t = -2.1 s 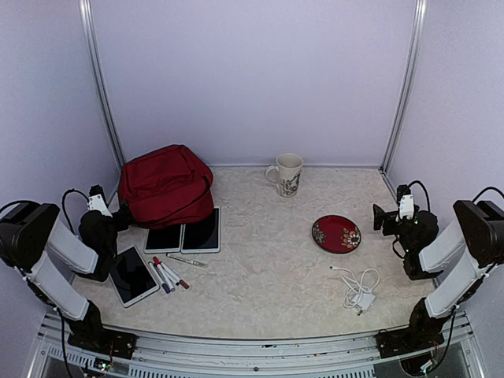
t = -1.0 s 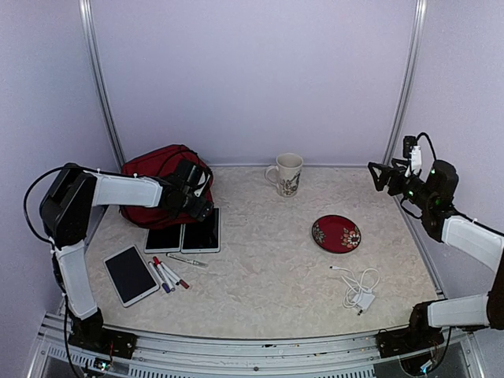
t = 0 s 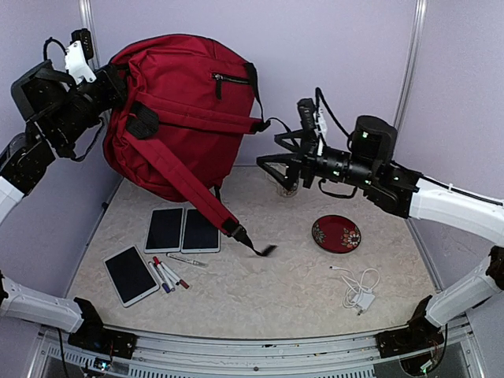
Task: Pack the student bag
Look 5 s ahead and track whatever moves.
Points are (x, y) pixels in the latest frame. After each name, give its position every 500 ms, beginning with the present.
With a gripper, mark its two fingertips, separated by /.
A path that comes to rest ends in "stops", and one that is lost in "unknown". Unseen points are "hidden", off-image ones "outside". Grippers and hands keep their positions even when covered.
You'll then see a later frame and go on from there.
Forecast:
red backpack: (180, 117) (187, 160) (185, 169) (199, 170) (227, 182) (263, 220) (256, 238) (264, 246) (257, 207) (240, 184) (236, 179)
robot's left gripper: (131, 67)/(131, 67) (189, 111)/(189, 111) (170, 104)/(170, 103) (198, 113)/(198, 112) (173, 108)/(189, 87) (178, 138)/(198, 141) (199, 156)/(219, 186) (242, 170)/(247, 189) (233, 153)/(234, 153) (225, 136)/(226, 136) (230, 139)/(231, 140)
robot's right gripper: (258, 161)/(275, 140) (205, 172)/(231, 147) (192, 186)/(214, 155) (185, 186)/(193, 178) (245, 159)/(246, 157) (288, 189)/(286, 185) (271, 219)/(269, 217) (280, 230)/(278, 227) (303, 215)/(293, 162) (238, 136)/(267, 104) (260, 153)/(271, 144)

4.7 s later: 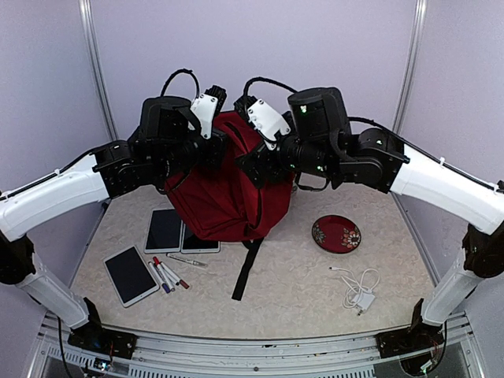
red backpack: (230, 180) (242, 179) (262, 184) (274, 187) (274, 183) (253, 197) (227, 220) (216, 229) (214, 232) (214, 232) (213, 228)
robot's left gripper: (226, 135)/(226, 135) (201, 128)/(231, 138) (171, 202)/(193, 196) (219, 210)/(233, 203) (234, 206)/(234, 206) (196, 177)/(196, 177) (179, 209)/(179, 209) (174, 216)/(174, 216) (174, 219)/(174, 219) (175, 219)/(175, 219) (168, 223)/(169, 223)
robot's right gripper: (236, 159)/(268, 129) (276, 143)/(276, 142) (298, 147)/(298, 146) (302, 153)/(303, 153) (305, 154)/(305, 154) (317, 150)/(325, 148) (313, 185)/(335, 180) (244, 257)/(255, 250) (238, 260)/(249, 255) (234, 265)/(237, 263) (259, 244)/(259, 244)

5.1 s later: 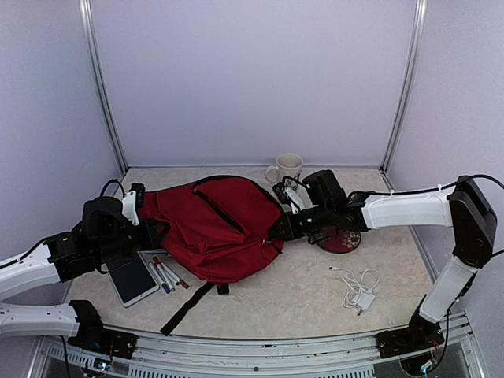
red backpack: (213, 227) (212, 233) (211, 240) (212, 236) (214, 232) (221, 230) (224, 232) (227, 231) (226, 240) stops
robot's left gripper: (168, 225)/(168, 225) (161, 226)/(163, 226) (157, 198)/(189, 199) (216, 253)/(238, 278) (217, 265)/(217, 266) (222, 270)/(222, 270) (217, 268)/(217, 269) (201, 232)/(225, 262) (223, 239)/(232, 254) (235, 252)/(244, 278) (238, 259)/(246, 286)
robot's right gripper: (270, 232)/(270, 232) (281, 224)/(282, 224) (261, 239)/(261, 239) (259, 239)/(259, 238) (268, 231)/(268, 231) (307, 205)/(307, 205) (302, 199)/(303, 199) (266, 226)/(266, 226) (259, 244)/(259, 244) (264, 245)/(264, 245) (266, 245)/(266, 245)

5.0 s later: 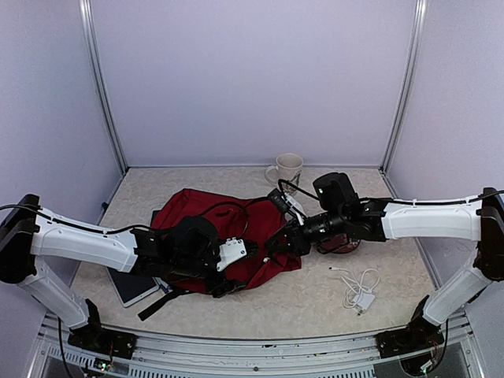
red backpack: (225, 240) (225, 239) (224, 235) (227, 235) (229, 240) (229, 243) (230, 248) (234, 249) (236, 251) (239, 255) (244, 261)
robot's left gripper: (238, 259)/(246, 286) (242, 259)/(251, 286) (240, 262)/(241, 265) (239, 252)/(239, 252) (239, 249)/(239, 249) (226, 239)/(226, 239) (231, 244)/(243, 262) (256, 260)/(256, 260) (261, 258)/(261, 258) (262, 255)/(262, 255) (258, 274)/(258, 274)
robot's right gripper: (266, 245)/(266, 245) (266, 244)/(266, 244) (281, 239)/(281, 238) (304, 212)/(304, 212) (299, 205)/(299, 205) (286, 242)/(286, 241) (286, 252)/(286, 251) (289, 246)/(290, 245) (295, 238)/(314, 235) (297, 263)/(316, 265) (328, 257)/(337, 255)

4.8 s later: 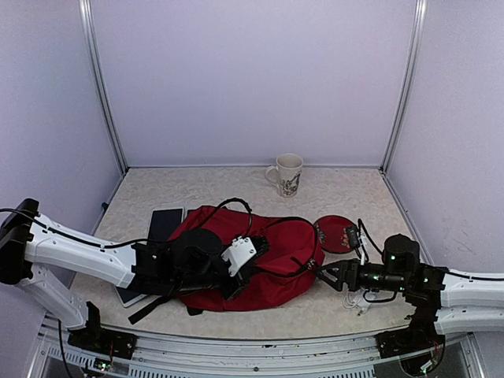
robot's left gripper: (260, 269)/(260, 269) (260, 288)/(260, 288) (259, 289)/(260, 291) (256, 284)/(263, 307) (258, 220)/(275, 251) (279, 224)/(293, 257) (249, 240)/(257, 274) (246, 282)/(248, 296) (246, 267)/(248, 281) (253, 282)/(253, 282) (252, 237)/(252, 237)
robot's right gripper: (315, 270)/(327, 268) (321, 249)/(329, 250) (318, 255)/(323, 257) (318, 255)/(318, 255) (301, 242)/(301, 242) (299, 240)/(299, 240) (300, 236)/(300, 236) (300, 228)/(300, 227) (300, 228)/(300, 227) (300, 227)/(300, 227) (299, 192)/(320, 180)

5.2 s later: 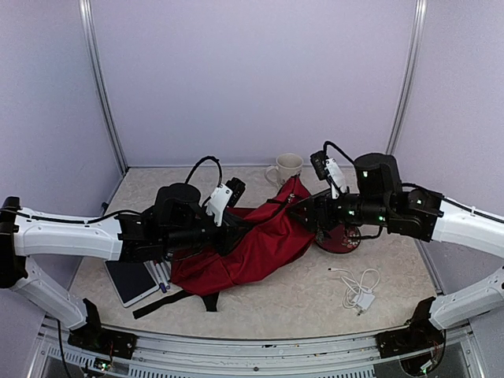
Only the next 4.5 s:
red backpack: (239, 243) (240, 232) (237, 242) (248, 248) (246, 250) (241, 246) (242, 245) (242, 243) (246, 247) (250, 254)
robot's left gripper: (251, 224)/(251, 224) (249, 209)/(249, 209) (259, 213)/(259, 213) (256, 217)/(256, 217) (253, 220)/(253, 220) (254, 218)/(254, 218) (270, 219)/(270, 219) (271, 213)/(271, 213) (270, 218)/(270, 218) (271, 224)/(271, 224)
robot's right gripper: (288, 209)/(309, 200) (275, 229)/(300, 221) (278, 216)/(278, 216) (299, 225)/(299, 225) (301, 228)/(302, 225) (321, 192)/(330, 186) (272, 229)/(286, 230) (270, 222)/(272, 222) (282, 227)/(282, 227) (293, 232)/(294, 227)

